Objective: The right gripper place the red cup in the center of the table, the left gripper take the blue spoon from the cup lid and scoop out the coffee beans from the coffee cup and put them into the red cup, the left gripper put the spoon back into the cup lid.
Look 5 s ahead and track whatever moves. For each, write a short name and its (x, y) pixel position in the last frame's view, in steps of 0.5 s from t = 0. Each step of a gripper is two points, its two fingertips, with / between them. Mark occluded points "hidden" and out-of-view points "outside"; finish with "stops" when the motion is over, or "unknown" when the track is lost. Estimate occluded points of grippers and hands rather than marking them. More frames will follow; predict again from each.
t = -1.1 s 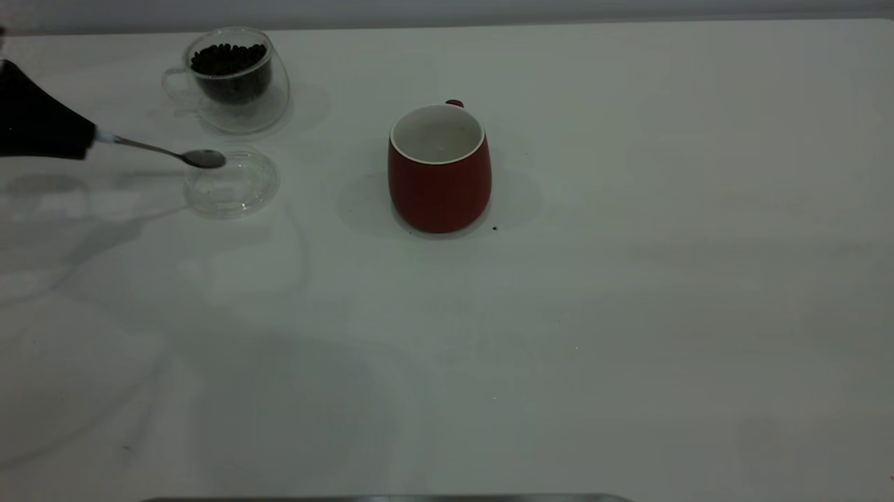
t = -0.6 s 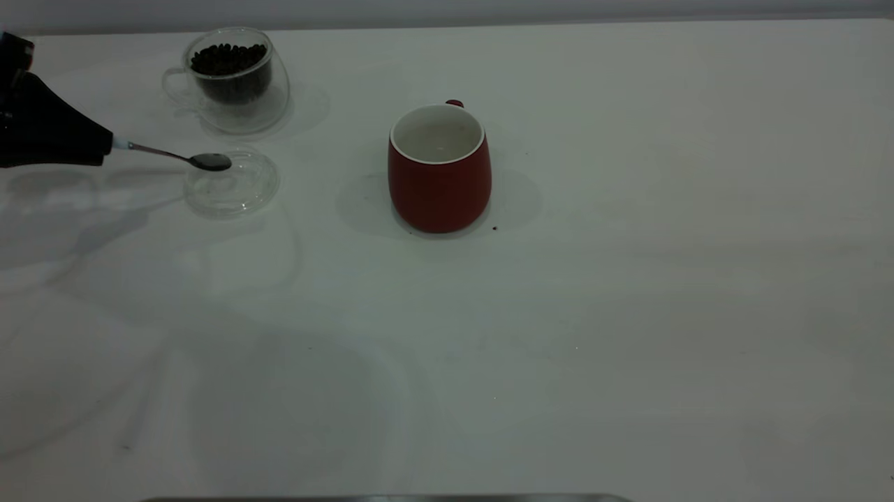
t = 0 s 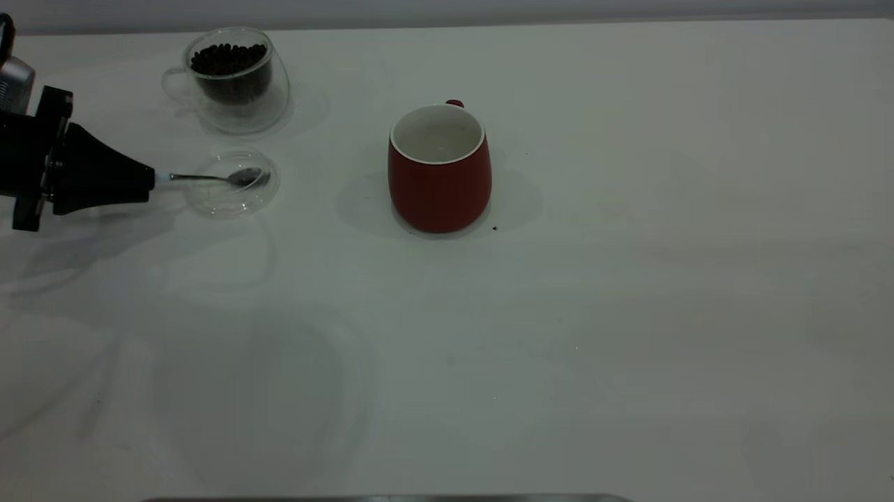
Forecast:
robot's left gripper: (146, 191)/(150, 183) (149, 196)/(154, 185) (146, 213)/(162, 177) (95, 216)/(112, 179) outside outside outside outside outside outside outside

